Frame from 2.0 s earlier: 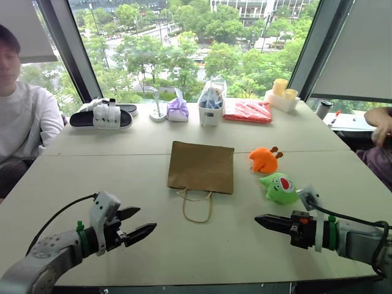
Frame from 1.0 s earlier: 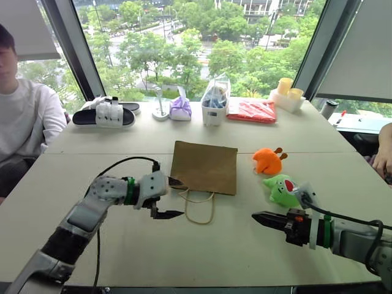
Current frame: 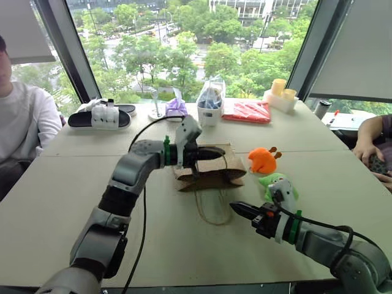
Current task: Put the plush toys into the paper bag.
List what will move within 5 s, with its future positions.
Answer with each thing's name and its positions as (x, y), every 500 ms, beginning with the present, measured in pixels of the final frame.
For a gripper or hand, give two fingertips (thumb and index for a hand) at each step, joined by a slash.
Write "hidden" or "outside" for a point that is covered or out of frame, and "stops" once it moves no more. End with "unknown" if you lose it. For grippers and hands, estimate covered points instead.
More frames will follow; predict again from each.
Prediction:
green plush toy: (279, 188) (277, 187) (276, 187) (275, 186) (275, 186) (277, 187) (276, 186) (278, 180) (276, 174) (241, 175) (220, 178)
left gripper: (224, 151)/(225, 153) (232, 156)/(232, 159) (238, 151)/(239, 154) (244, 146)/(245, 149) (242, 140)/(242, 141) (233, 138)/(233, 140) (232, 138)/(233, 140) (234, 137)/(234, 139) (233, 134)/(233, 136) (237, 132)/(238, 134) (239, 128)/(239, 130)
right gripper: (229, 204)/(232, 203) (216, 184)/(219, 183) (212, 183)/(215, 181) (207, 182)/(211, 179) (205, 183)/(209, 179) (212, 185)/(215, 181) (259, 181)/(279, 177) (266, 181)/(286, 171) (264, 176)/(281, 167) (233, 179)/(246, 168) (212, 182)/(223, 169)
hand on the right: (355, 157)/(360, 164) (352, 155)/(358, 163) outside outside outside outside (370, 164)/(378, 172) (360, 158)/(366, 167) (352, 154)/(358, 162) stops

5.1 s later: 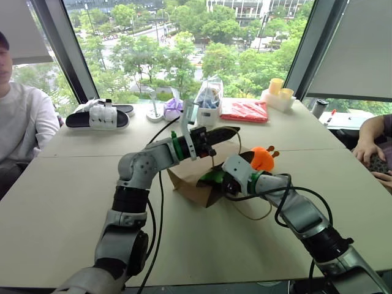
green plush toy: (217, 178) (216, 172) (213, 168) (212, 166) (212, 165) (212, 165) (213, 166) hidden hidden hidden (216, 161)
orange plush toy: (261, 159) (260, 159) (259, 159) (268, 152) (280, 142) (286, 149) (272, 164) (242, 169) (225, 173) (219, 174) (214, 176)
left gripper: (239, 127)/(239, 129) (232, 123)/(233, 125) (230, 123)/(231, 125) (226, 122)/(226, 124) (222, 122)/(222, 124) (224, 120)/(225, 122) (230, 121)/(231, 123) (231, 120)/(232, 122) (229, 117)/(230, 119) (226, 112)/(227, 114) (224, 109)/(225, 111)
right gripper: (209, 183)/(220, 170) (223, 175)/(236, 163) (251, 160)/(267, 151) (267, 152)/(277, 144) (283, 140)/(290, 134) (292, 148)/(297, 143) (280, 163)/(284, 159) (248, 167)/(253, 162) (232, 170)/(237, 165) (229, 171)/(233, 169) (246, 172)/(249, 170)
hand on the left: outside outside outside outside (1, 69)/(4, 49) (0, 69)/(1, 51) (0, 70)/(1, 51) (0, 70)/(1, 51) (3, 73)/(4, 57) (7, 78)/(9, 66) (10, 83)/(13, 72)

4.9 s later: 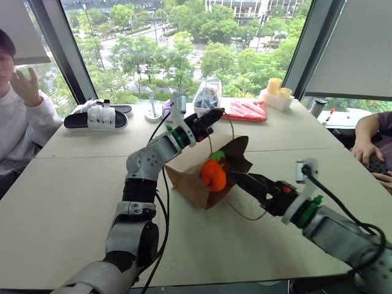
brown paper bag: (209, 171) (213, 168) (218, 165) (223, 162) (235, 166) (233, 173) (234, 173) (237, 173) (239, 175) (246, 179) (257, 153)
green plush toy: (216, 161) (221, 161) (227, 161) (233, 161) hidden (234, 172) (235, 172) hidden hidden hidden hidden
orange plush toy: (214, 175) (216, 174) (218, 171) (219, 168) (223, 172) (224, 179) (225, 179) hidden hidden hidden hidden
left gripper: (224, 108)/(224, 110) (224, 106)/(225, 108) (224, 102)/(224, 104) (224, 99)/(224, 100) (217, 98)/(218, 100) (209, 118)/(211, 119) (173, 165)/(184, 170) (202, 169)/(216, 187) (221, 173)/(232, 195) (227, 179)/(229, 182) (228, 154)/(230, 156)
right gripper: (226, 173)/(230, 171) (254, 165)/(256, 163) (263, 156)/(265, 154) (272, 147)/(274, 145) (276, 141)/(279, 136) (266, 163)/(270, 156) (243, 185)/(246, 184) (228, 187)/(231, 186) (223, 183)/(226, 181) (227, 183)/(230, 181) (235, 191)/(238, 190)
hand on the left: (10, 83)/(13, 73) (9, 82)/(11, 71) (6, 81)/(9, 70) (4, 80)/(6, 68) (5, 80)/(7, 70) (5, 80)/(7, 73) (7, 80)/(10, 72) (12, 78)/(14, 69) (13, 78)/(17, 69) (16, 75)/(19, 59) (15, 76)/(17, 62)

